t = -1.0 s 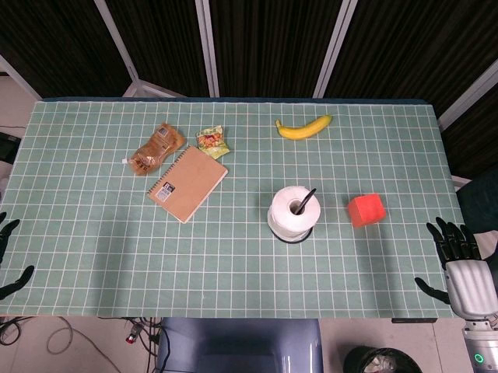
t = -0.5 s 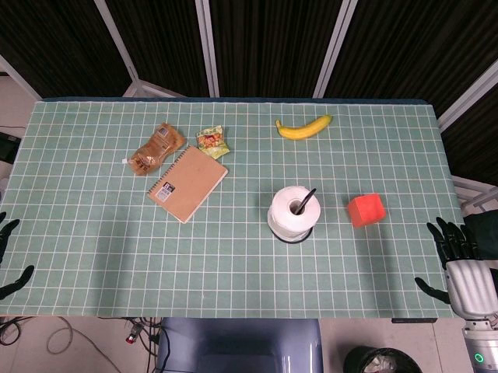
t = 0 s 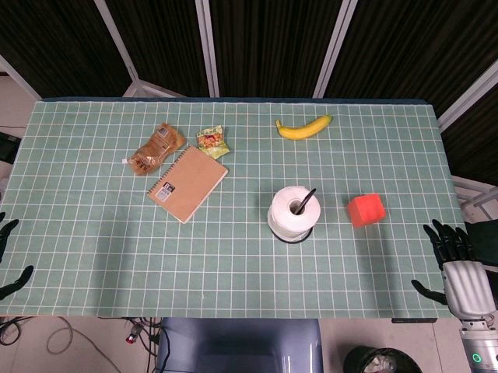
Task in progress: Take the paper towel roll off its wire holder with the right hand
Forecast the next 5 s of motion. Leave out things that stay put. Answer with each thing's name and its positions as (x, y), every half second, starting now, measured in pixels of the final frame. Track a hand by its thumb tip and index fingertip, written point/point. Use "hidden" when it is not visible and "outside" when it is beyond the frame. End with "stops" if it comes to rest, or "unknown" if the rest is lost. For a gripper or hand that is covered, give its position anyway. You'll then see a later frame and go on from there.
white paper towel roll: (293, 213) (293, 213) (293, 213) (293, 213) (293, 213) (288, 212) (287, 209) (289, 201) (319, 162) (367, 149) (378, 179)
black wire holder: (293, 218) (293, 218) (293, 218) (293, 218) (293, 218) (288, 217) (285, 214) (283, 213) (287, 204) stops
red cube: (366, 210) (366, 210) (361, 206) (369, 201) stops
right robot hand: (412, 281)/(425, 226) (366, 276)/(381, 218) (325, 246)/(342, 196) (307, 241)/(324, 194) (295, 236)/(313, 191) (284, 233)/(303, 188) (282, 228)/(303, 190) (283, 221)/(308, 181) (310, 190)/(346, 141) (355, 178)/(401, 127) (369, 207)/(405, 154)

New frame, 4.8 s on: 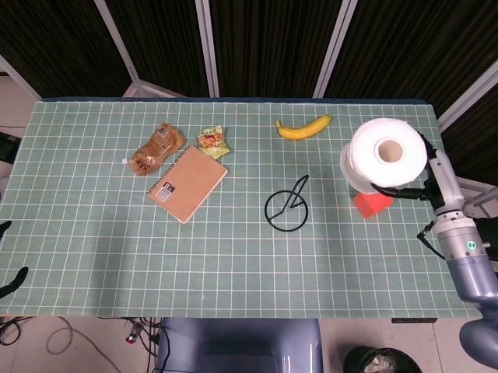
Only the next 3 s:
white paper towel roll: (384, 155) (370, 214) (321, 250) (296, 254) (275, 257) (272, 260) (276, 263)
right robot hand: (372, 184)/(417, 132) (365, 242)/(387, 188) (321, 275)/(338, 223) (297, 279)/(308, 227) (277, 283)/(282, 230) (274, 284)/(277, 228) (346, 271)/(357, 204)

